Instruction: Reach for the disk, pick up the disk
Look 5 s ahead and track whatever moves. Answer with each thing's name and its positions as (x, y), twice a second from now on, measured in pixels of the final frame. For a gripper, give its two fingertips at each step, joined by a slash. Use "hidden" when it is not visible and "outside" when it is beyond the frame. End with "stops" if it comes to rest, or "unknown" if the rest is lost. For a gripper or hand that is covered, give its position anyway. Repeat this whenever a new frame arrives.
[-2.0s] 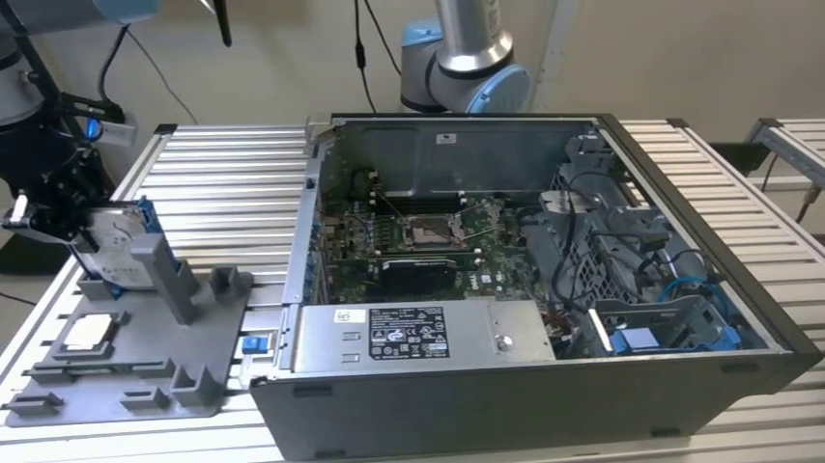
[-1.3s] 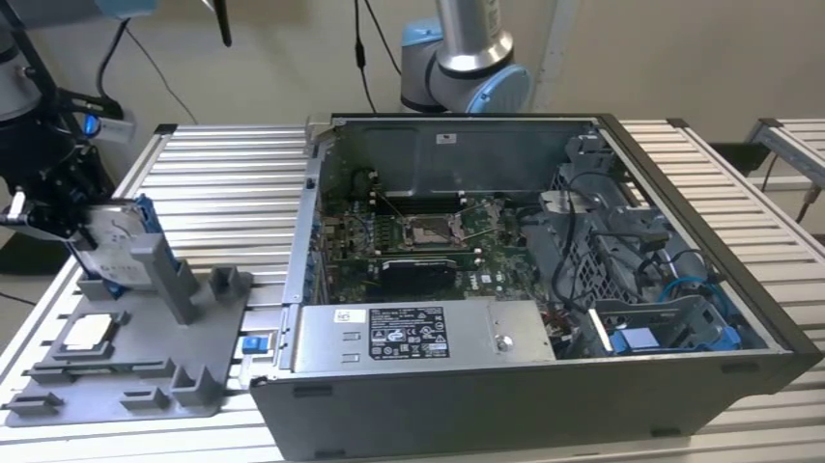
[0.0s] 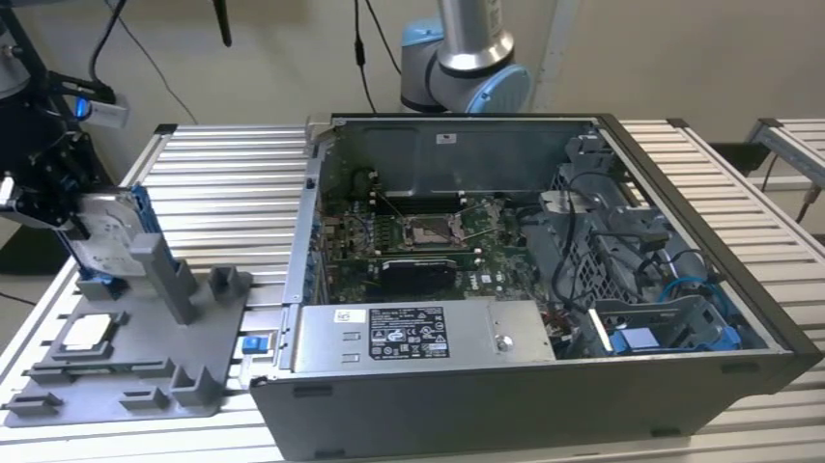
hard disk in blue caddy: (112, 235) (109, 231) (106, 225) (103, 216) (100, 207) (97, 198) (96, 189) (94, 180) (92, 170) (91, 160) (89, 149)
black robot gripper: (84, 238)/(90, 225) (80, 232)/(86, 219) (75, 225)/(82, 212) (71, 216)/(78, 203) (66, 206)/(73, 194) (63, 197)/(70, 186) (61, 189)/(69, 177) (60, 180)/(68, 169) (59, 172)/(67, 160) (58, 161)/(66, 150) (57, 151)/(64, 140)

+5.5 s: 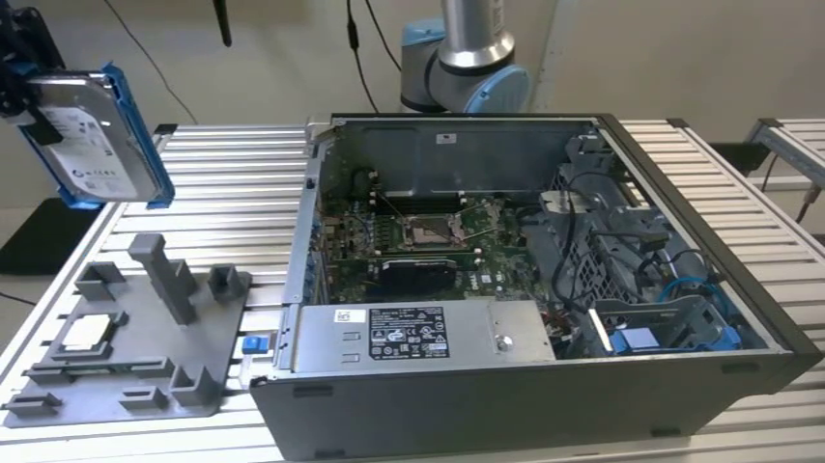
hard disk in blue caddy: (88, 139) (78, 118) (69, 97) (59, 77) (49, 59) (45, 50) (44, 49) (35, 30) (26, 10) stops
black robot gripper: (55, 140)/(63, 130) (43, 119)/(51, 109) (28, 96)/(38, 86) (13, 71)/(23, 62) outside outside outside outside outside outside outside

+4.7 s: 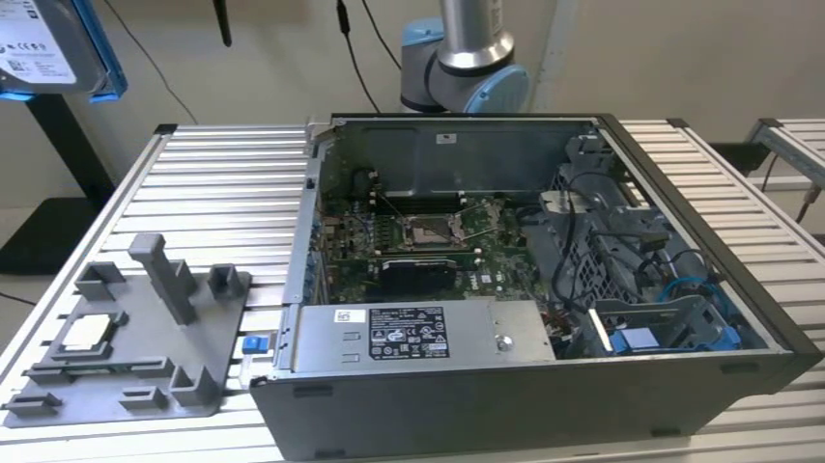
hard disk in blue caddy: (25, 8) (29, 8) (34, 8) (43, 8) (51, 8) (63, 8) (76, 8) (90, 8) (104, 8) (119, 8) (135, 8)

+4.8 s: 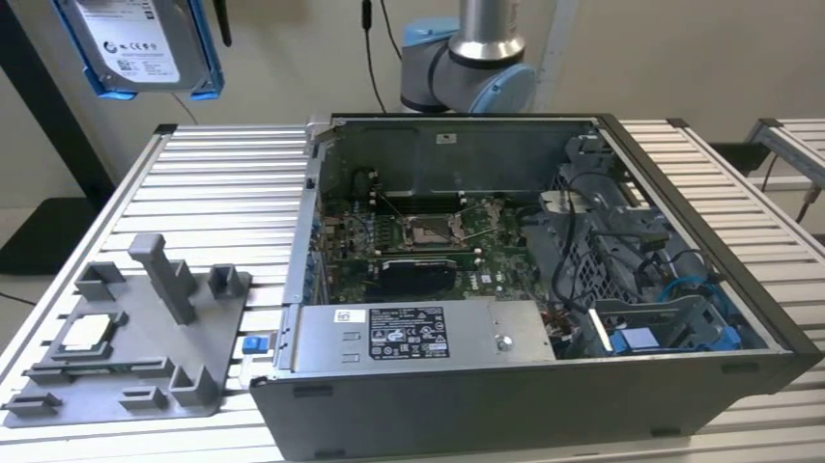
hard disk in blue caddy: (129, 8) (144, 8) (159, 8) (174, 8) (187, 8) (201, 8) (216, 8) (230, 8) (244, 8) (259, 8) (272, 8)

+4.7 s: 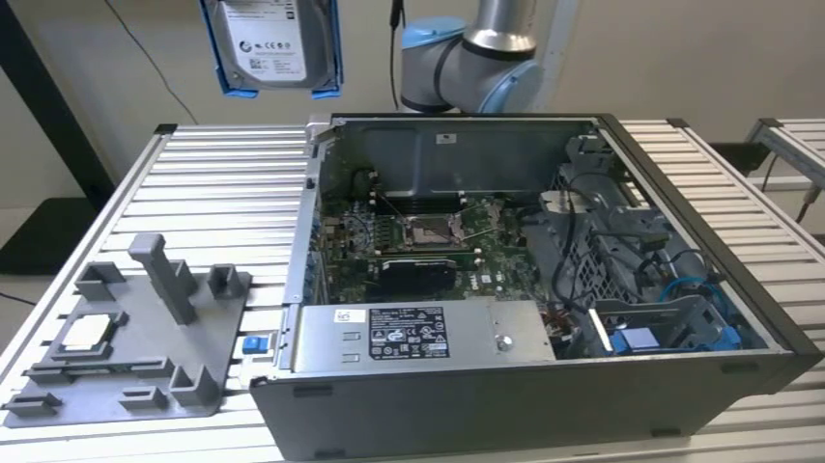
hard disk in blue caddy: (266, 8) (276, 8) (286, 8) (298, 8) (311, 8) (325, 8) (341, 8) (357, 7) (373, 6) (388, 6) (402, 6)

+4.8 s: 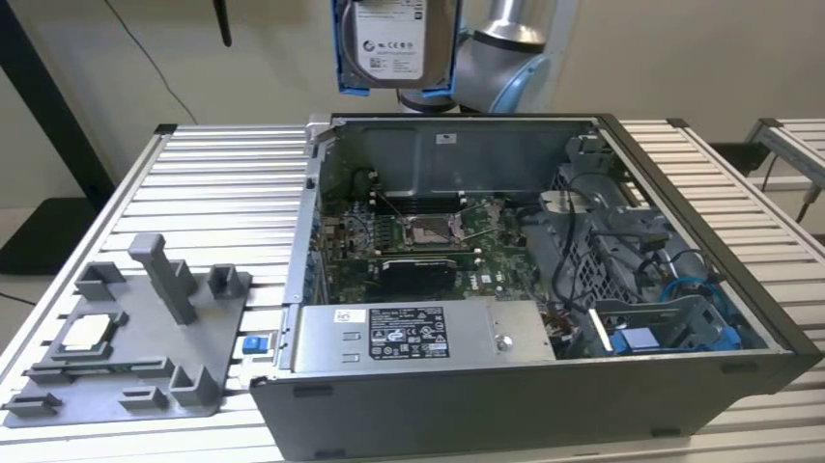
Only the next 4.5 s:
hard disk in blue caddy: (397, 6) (410, 6) (424, 6) (437, 6) (452, 6) (468, 6) (483, 6) (498, 6) (514, 6) (530, 6)

